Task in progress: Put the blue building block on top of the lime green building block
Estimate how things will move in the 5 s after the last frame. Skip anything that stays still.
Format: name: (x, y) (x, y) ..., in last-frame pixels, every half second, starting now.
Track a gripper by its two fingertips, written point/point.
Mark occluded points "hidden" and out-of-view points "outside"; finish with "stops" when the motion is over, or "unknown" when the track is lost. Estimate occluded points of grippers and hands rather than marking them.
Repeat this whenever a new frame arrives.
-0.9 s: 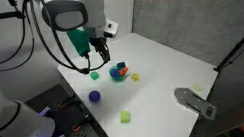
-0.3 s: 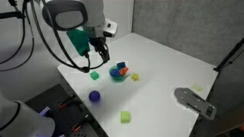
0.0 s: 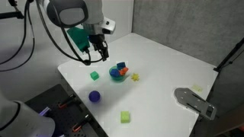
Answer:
blue building block: (115, 73) (115, 73) (115, 73) (115, 73) (115, 73) (115, 73) (115, 73) (116, 73) (119, 74) (125, 76) (129, 82)
gripper: (104, 61)/(97, 51) (105, 56)/(99, 49) (112, 59)/(106, 53) (115, 63)/(109, 57) (116, 69)/(110, 64) (115, 72)/(110, 68) (117, 73)/(112, 69) (117, 74)/(113, 72) (119, 70)/(116, 67) (125, 70)/(122, 68) (132, 82)/(130, 79)

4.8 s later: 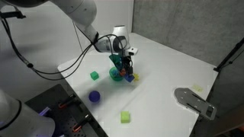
blue building block: (129, 77) (128, 89) (127, 101) (126, 111) (126, 111) stops
gripper: (130, 77)/(128, 74) (132, 91)/(129, 88) (132, 104)/(129, 100) (129, 112)/(125, 106) (127, 113)/(123, 107) (127, 114)/(123, 107) (129, 116)/(123, 105) (129, 106)/(122, 96) (125, 82)/(118, 76) (125, 60)/(117, 55) (122, 42)/(113, 37)

